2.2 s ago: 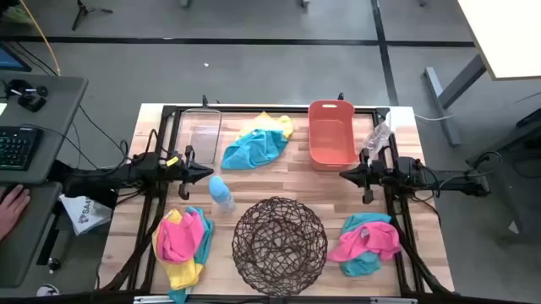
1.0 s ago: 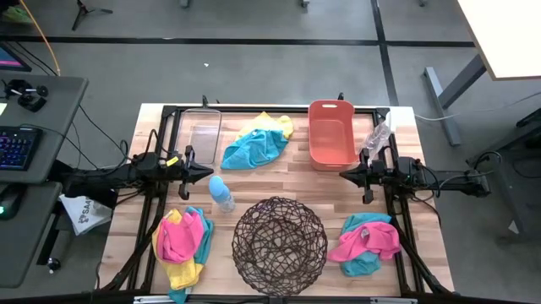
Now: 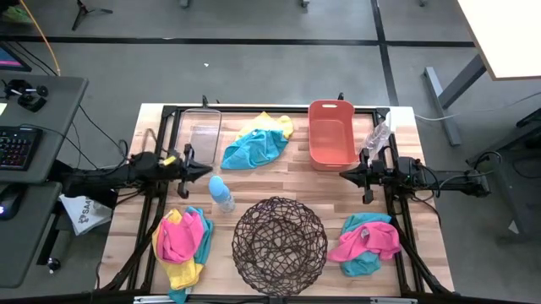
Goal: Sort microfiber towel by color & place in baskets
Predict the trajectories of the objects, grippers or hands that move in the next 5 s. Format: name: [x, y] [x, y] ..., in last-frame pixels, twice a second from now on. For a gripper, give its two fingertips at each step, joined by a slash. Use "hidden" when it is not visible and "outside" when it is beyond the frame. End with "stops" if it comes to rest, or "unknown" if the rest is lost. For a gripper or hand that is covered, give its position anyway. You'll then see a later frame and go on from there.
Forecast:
teal towel: [254, 149] [254, 149] [254, 149] [254, 149] [255, 149] [255, 149] [259, 137] [271, 122] [288, 166] [284, 221] [279, 245]
robot's left gripper: [211, 167]/[211, 167] [216, 119]/[216, 119] [254, 137]/[257, 141] [255, 138]/[261, 146] [259, 136]/[263, 145] [259, 139]/[261, 144] [264, 119]/[264, 119] [244, 84]/[244, 84] [279, 141]/[279, 141] [274, 206]/[274, 206] [287, 254]/[287, 254]

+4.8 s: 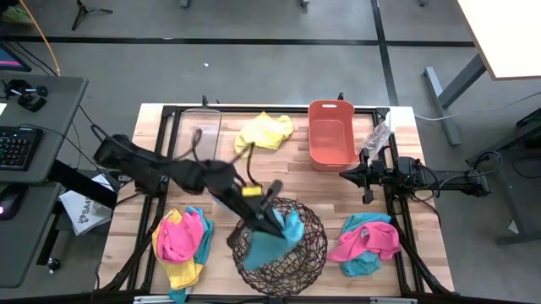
teal towel: [273, 241] [287, 249] [290, 247] stops
teal towel: [193, 247] [193, 247] [193, 247] [193, 247] [193, 247] [193, 247] [196, 246] [213, 240] [215, 243] stops
yellow towel: [177, 253] [177, 253] [177, 253] [177, 253] [177, 253] [177, 253] [180, 253] [196, 254] [200, 252] [196, 250] [195, 250]
pink towel: [179, 237] [179, 237] [179, 237] [179, 237] [179, 238] [179, 238] [181, 238] [194, 231] [183, 226] [183, 244] [183, 250]
robot's left gripper: [287, 240]/[287, 240] [296, 234]/[296, 234] [293, 227]/[288, 241] [249, 258]/[244, 274] [208, 239]/[205, 254] [211, 228]/[207, 240] [207, 228]/[205, 238] [212, 238]/[212, 238] [188, 228]/[188, 228] [187, 230]/[187, 230] [189, 233]/[189, 233]

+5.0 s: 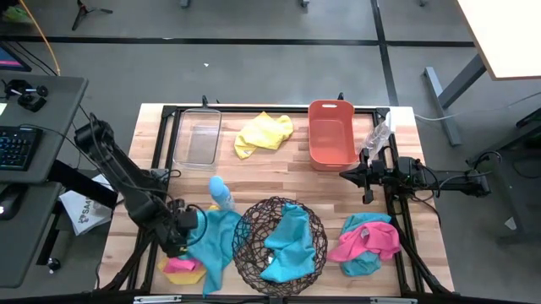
teal towel: [215, 245] [215, 245] [215, 245] [238, 242] [260, 238] [283, 235] [278, 246] [274, 254] stops
robot's left gripper: [189, 233]/[189, 233] [192, 232]/[192, 239] [195, 229]/[191, 242] [190, 230]/[190, 231] [211, 221]/[211, 221] [273, 230]/[273, 230] [279, 252]/[279, 253] [272, 236]/[264, 249] [248, 180]/[243, 197] [229, 137]/[232, 147] [216, 114]/[222, 123]
robot's right gripper: [339, 174]/[339, 174] [339, 174]/[339, 174] [339, 174]/[339, 174] [339, 174]/[339, 174] [339, 174]/[339, 174] [339, 174]/[339, 174] [339, 174]/[339, 174] [339, 174]/[339, 174] [339, 174]/[339, 174] [341, 172]/[341, 172] [354, 139]/[354, 139]

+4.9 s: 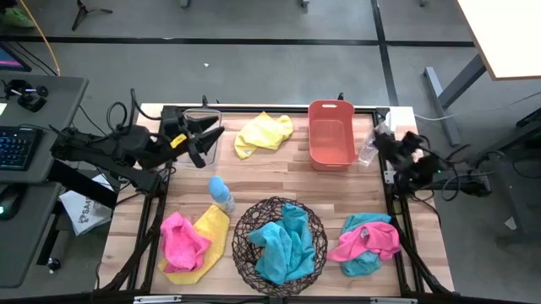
teal towel: [364, 244] [364, 244] [364, 244] [364, 245] [365, 244] [346, 218] [352, 206] [330, 218] [298, 234] [273, 249] [275, 251]
pink towel: [367, 241] [367, 241] [367, 241] [367, 242] [368, 242] [354, 223] [346, 216] stops
robot's left gripper: [218, 117]/[223, 126] [207, 104]/[212, 114] [197, 116]/[202, 126] [194, 115]/[199, 125] [194, 115]/[198, 125] [192, 110]/[197, 120] [182, 95]/[188, 106] [179, 91]/[185, 101] [179, 92]/[186, 102] [192, 124]/[186, 135] [201, 135]/[193, 144]
robot's right gripper: [370, 132]/[370, 132] [349, 173]/[349, 173] [353, 210]/[362, 207] [351, 217]/[362, 212] [356, 223]/[364, 217] [346, 200]/[346, 200] [361, 195]/[361, 195] [355, 187]/[355, 187] [281, 224]/[281, 224] [274, 256]/[274, 256] [277, 262]/[279, 251]

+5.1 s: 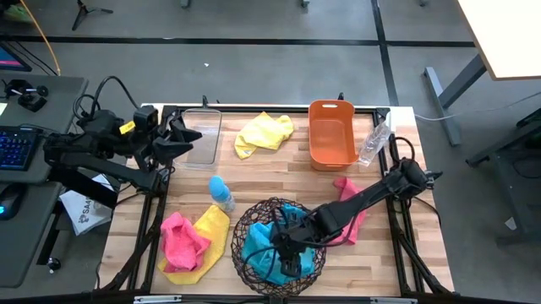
yellow towel: [199, 247] [199, 247] [199, 247] [199, 247] [200, 250] [201, 249] [206, 230] [249, 203] [305, 150] [316, 146] [328, 141]
pink towel: [183, 244] [183, 244] [183, 244] [183, 244] [182, 246] [186, 250] [205, 246] stops
robot's left gripper: [201, 136]/[193, 146] [203, 186]/[200, 196] [191, 222]/[194, 233] [203, 218]/[210, 228] [211, 226]/[216, 235] [204, 240]/[204, 240] [188, 225]/[188, 225] [238, 193]/[238, 193] [304, 144]/[304, 144] [331, 112]/[331, 112] [339, 121]/[339, 123]
robot's right gripper: [278, 258]/[280, 244] [281, 229]/[289, 213] [295, 216]/[304, 200] [295, 214]/[303, 197] [294, 213]/[303, 196] [293, 210]/[302, 193] [296, 207]/[303, 189] [293, 172]/[305, 155] [305, 124]/[322, 111] [315, 112]/[332, 98] [317, 109]/[333, 96]

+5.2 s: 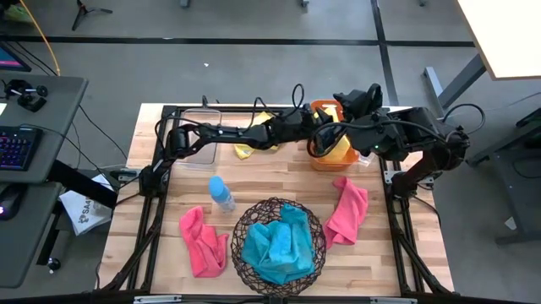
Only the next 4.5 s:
yellow towel: [332, 139] [329, 144] [325, 149] stops
robot's left gripper: [335, 124]/[336, 127] [328, 141]/[330, 149] [311, 135]/[313, 143] [241, 99]/[245, 106] [207, 106]/[207, 112] [197, 111]/[195, 117] stops
robot's right gripper: [316, 109]/[333, 97] [316, 108]/[333, 97] [318, 100]/[336, 90] [315, 92]/[332, 84] [265, 108]/[278, 103] [265, 134]/[278, 130] [266, 146]/[279, 143] [269, 135]/[283, 135] [275, 146]/[287, 147] [280, 153]/[281, 153]

